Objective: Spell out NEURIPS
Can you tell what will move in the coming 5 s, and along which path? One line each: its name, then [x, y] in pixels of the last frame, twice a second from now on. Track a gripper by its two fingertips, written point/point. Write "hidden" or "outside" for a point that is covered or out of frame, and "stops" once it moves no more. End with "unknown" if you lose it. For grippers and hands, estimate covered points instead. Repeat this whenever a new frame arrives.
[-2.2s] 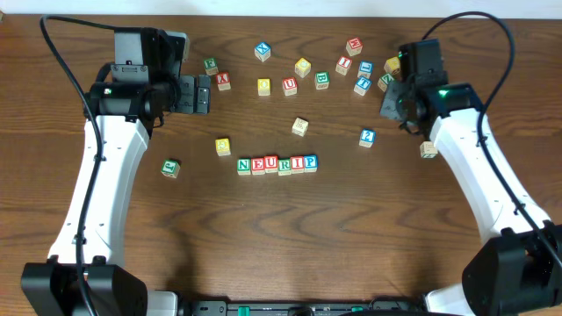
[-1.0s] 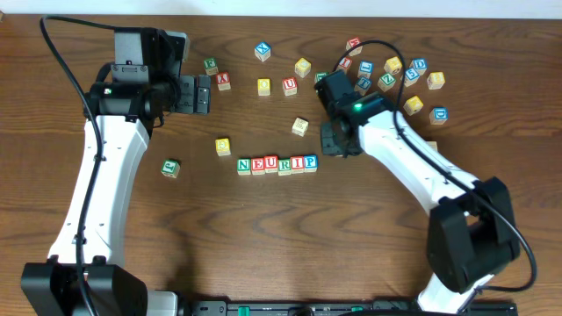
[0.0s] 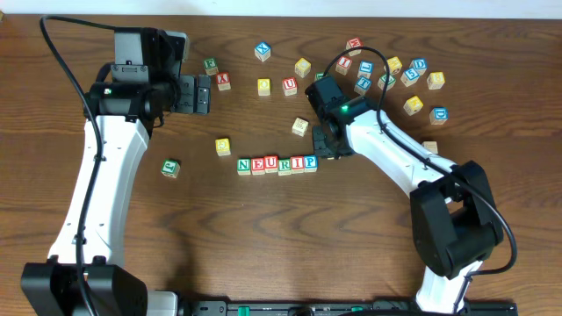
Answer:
yellow S block: [333, 152] [331, 155] [328, 157] [325, 160] stops
robot's right gripper: [329, 148]/[337, 148] [326, 152]/[334, 152] [321, 155]/[329, 155] stops

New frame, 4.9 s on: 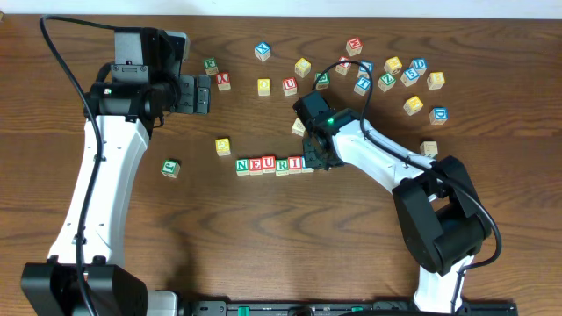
yellow S block: [322, 162] [322, 162] [322, 162] [322, 162] [324, 162] [327, 162] hidden hidden hidden hidden [350, 163]

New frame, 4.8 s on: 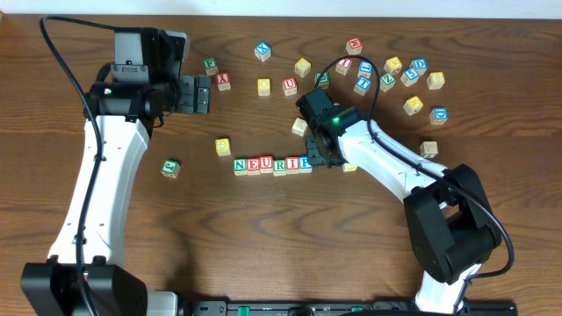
robot's right gripper: [321, 155]/[334, 154] [329, 157]/[329, 157] [334, 160]/[334, 160] [345, 156]/[345, 156] [348, 153]/[348, 153] [346, 152]/[346, 152] [346, 153]/[346, 153] stops

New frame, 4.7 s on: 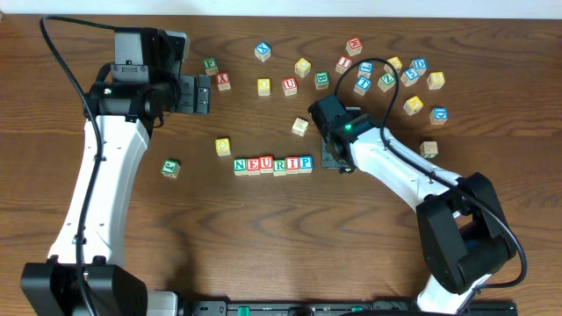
robot's right gripper: [346, 157]/[346, 157] [346, 156]/[346, 156] [345, 155]/[345, 155] [345, 154]/[345, 154] [346, 152]/[346, 152] [345, 149]/[345, 149] [343, 150]/[343, 150] [343, 145]/[343, 145] [341, 148]/[341, 148] [344, 156]/[344, 156] [345, 156]/[345, 156]

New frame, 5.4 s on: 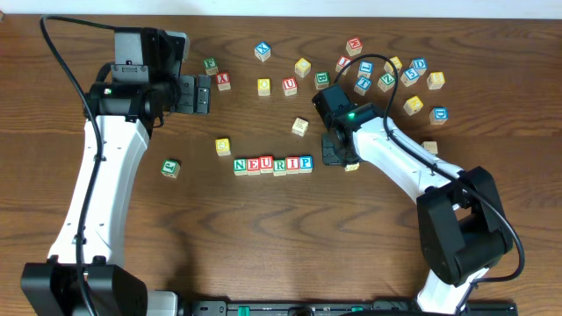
robot's right gripper: [344, 155]/[344, 155] [345, 157]/[345, 157] [346, 157]/[346, 157] [345, 155]/[345, 155] [345, 155]/[345, 155] [348, 150]/[348, 150] [347, 148]/[347, 148] [346, 148]/[346, 148] [345, 153]/[345, 153] [344, 152]/[344, 152] [340, 126]/[340, 126]

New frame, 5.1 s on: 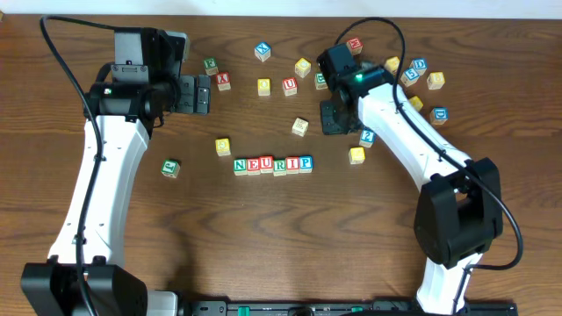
robot's right gripper: [342, 125]/[342, 125] [331, 142]/[332, 141] [353, 135]/[356, 132] [344, 162]/[352, 152] [347, 164]/[360, 150] [369, 154]/[374, 150] [373, 162]/[373, 162] [371, 155]/[371, 155] stops

